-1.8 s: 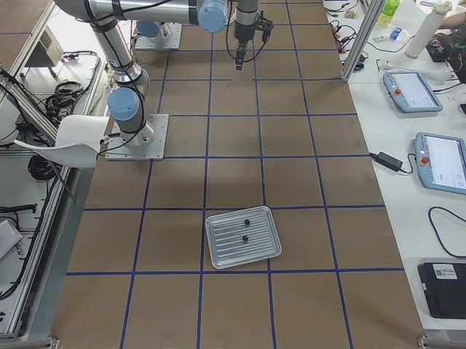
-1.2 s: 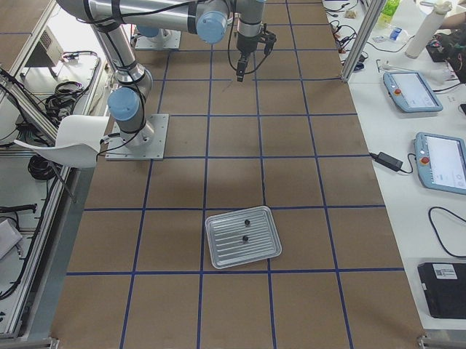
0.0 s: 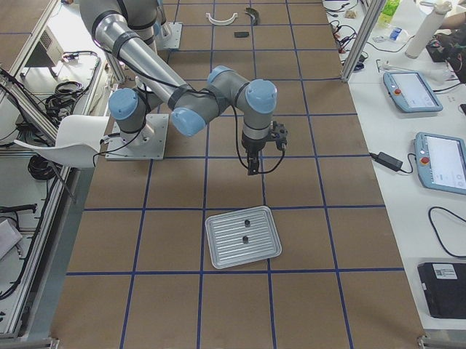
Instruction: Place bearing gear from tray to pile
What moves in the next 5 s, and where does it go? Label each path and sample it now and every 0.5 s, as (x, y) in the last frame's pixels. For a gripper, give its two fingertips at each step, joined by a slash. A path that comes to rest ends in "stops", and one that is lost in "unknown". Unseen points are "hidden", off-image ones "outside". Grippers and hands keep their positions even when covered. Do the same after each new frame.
small black bearing gear: (247, 222) (247, 222) hidden hidden hidden hidden hidden (252, 221) (267, 178) (278, 136) (273, 97)
robot's right gripper: (250, 152)/(252, 173) (248, 191)/(251, 213) (244, 206)/(247, 226) (245, 211)/(247, 230) (246, 215)/(247, 231) (245, 216)/(247, 230) (246, 220)/(247, 226) (248, 215)/(249, 221) (266, 181)/(267, 186) (277, 132)/(278, 136) (271, 93)/(272, 97)

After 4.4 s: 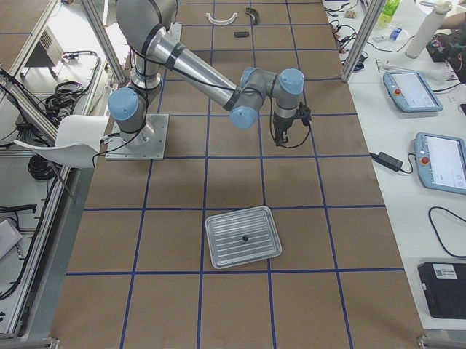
small black bearing gear: (279, 144) (274, 102) (263, 85) (254, 75) (253, 76) (253, 76) hidden hidden (253, 76) stops
robot's left gripper: outside outside outside outside outside outside/(245, 1) (249, 15)/(250, 24) (253, 40)/(254, 49) (256, 57)/(257, 67) (254, 65)/(256, 76) (253, 68)/(254, 77)
robot's right gripper: (277, 141)/(278, 146) (273, 100)/(274, 104) (259, 74)/(260, 78) (251, 72)/(251, 75) (250, 71)/(251, 77) (258, 66)/(261, 80) (272, 81)/(273, 96) (275, 118)/(275, 136) (259, 165)/(261, 186) (248, 202)/(250, 224) (242, 221)/(244, 239)

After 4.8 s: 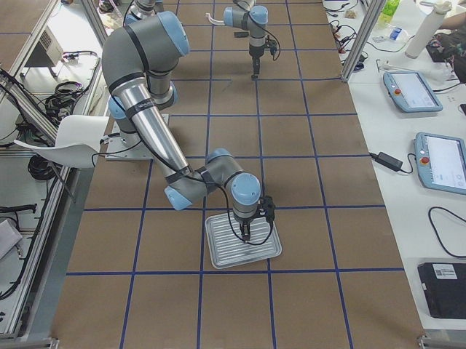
small black bearing gear: (253, 76) (253, 77) (253, 78) (255, 75) (258, 64) (252, 45) (246, 27) hidden hidden hidden hidden
small black bearing gear: (245, 238) hidden hidden hidden (247, 243) (254, 221) (261, 198) (264, 164) (265, 125) (266, 85) (259, 75)
robot's left gripper: (254, 67)/(255, 76) (253, 70)/(253, 78) (252, 71)/(253, 79) (254, 73)/(254, 76) (259, 57)/(259, 60) (258, 27)/(258, 30) (247, 18)/(246, 20) (241, 21)/(240, 23) (239, 24)/(238, 26) (242, 18)/(240, 25) (248, 9)/(247, 17)
robot's right gripper: (243, 217)/(245, 237) (243, 227)/(245, 242) (245, 230)/(246, 245) (245, 233)/(247, 245) (246, 236)/(246, 242) (245, 228)/(245, 234) (254, 198)/(255, 204) (267, 150)/(267, 155) (270, 108)/(269, 112) (268, 80)/(267, 84) (258, 70)/(257, 74)

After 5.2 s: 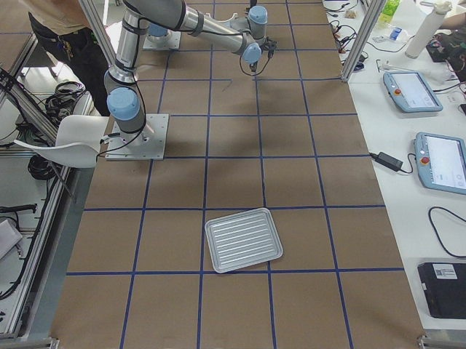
robot's left gripper: (251, 7)/(250, 15) (253, 8)/(253, 17) outside/(253, 6) outside/(249, 4) (253, 22)/(254, 32) (253, 49)/(254, 60) (249, 60)/(250, 71) (248, 64)/(250, 74) (250, 69)/(250, 72) (255, 60)/(256, 62) (254, 31)/(254, 34)
robot's right gripper: (253, 67)/(252, 70) (250, 68)/(250, 71) (258, 62)/(255, 75) (263, 69)/(263, 83) (259, 77)/(258, 92) (253, 64)/(251, 79) (250, 56)/(249, 71) stops

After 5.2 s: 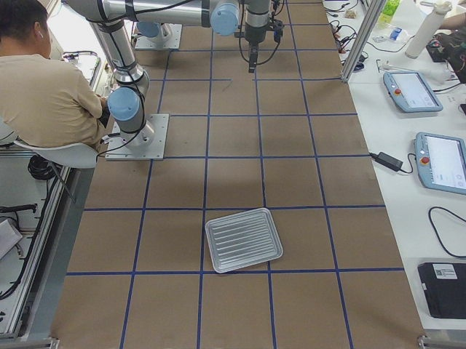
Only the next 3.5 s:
robot's left gripper: (250, 21)/(250, 24) (241, 16)/(241, 18) (235, 17)/(235, 20) (233, 18)/(233, 20) (231, 22)/(231, 24) (230, 24)/(229, 27) (236, 14)/(235, 22) outside/(246, 7)

